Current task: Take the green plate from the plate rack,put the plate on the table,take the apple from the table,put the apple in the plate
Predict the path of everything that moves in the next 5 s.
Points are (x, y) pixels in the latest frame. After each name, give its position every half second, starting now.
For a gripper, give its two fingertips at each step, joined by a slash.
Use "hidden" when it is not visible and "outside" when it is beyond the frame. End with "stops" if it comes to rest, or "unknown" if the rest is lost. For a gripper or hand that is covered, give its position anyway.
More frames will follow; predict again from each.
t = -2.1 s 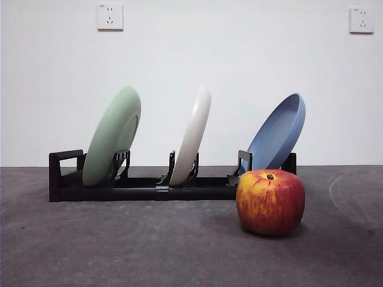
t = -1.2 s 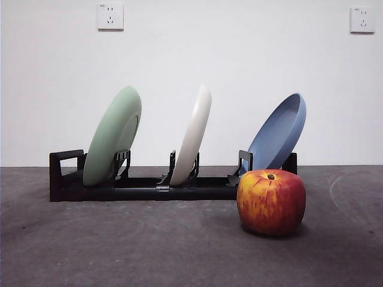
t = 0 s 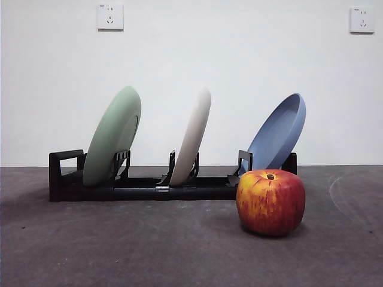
green plate: (112, 136) (112, 136) (112, 136) (112, 136) (112, 136) (111, 134) (118, 67) hidden hidden (75, 136) (89, 216)
left gripper: outside outside outside (95, 35)/(133, 11) (108, 88)/(148, 77) (120, 90)/(138, 92) (142, 36)/(149, 39) outside outside (115, 107)/(123, 109) (136, 212)/(144, 219)

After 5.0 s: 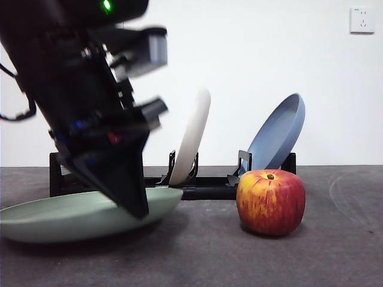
green plate: (89, 215) (92, 222) stops
red apple: (271, 202) (271, 202) (271, 202) (271, 202) (271, 202) (269, 202) (223, 119) (137, 72) (97, 145) (93, 190) (90, 197)
left gripper: (136, 211)/(144, 218) (130, 231)/(142, 239) (130, 39)/(154, 27) outside outside outside outside outside outside outside outside
right gripper: outside outside outside (251, 34)/(301, 52) (236, 134)/(289, 137) (249, 210)/(301, 192) (204, 126)/(248, 129) (110, 72)/(162, 92) (69, 154)/(127, 160) (66, 205)/(129, 201) (62, 214)/(136, 210)

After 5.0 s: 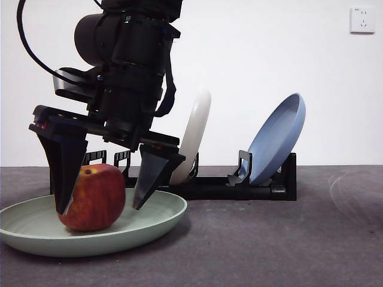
right gripper: (62, 215)/(136, 210) (85, 96)/(151, 110) (120, 0)/(175, 15) outside outside outside outside outside outside outside outside

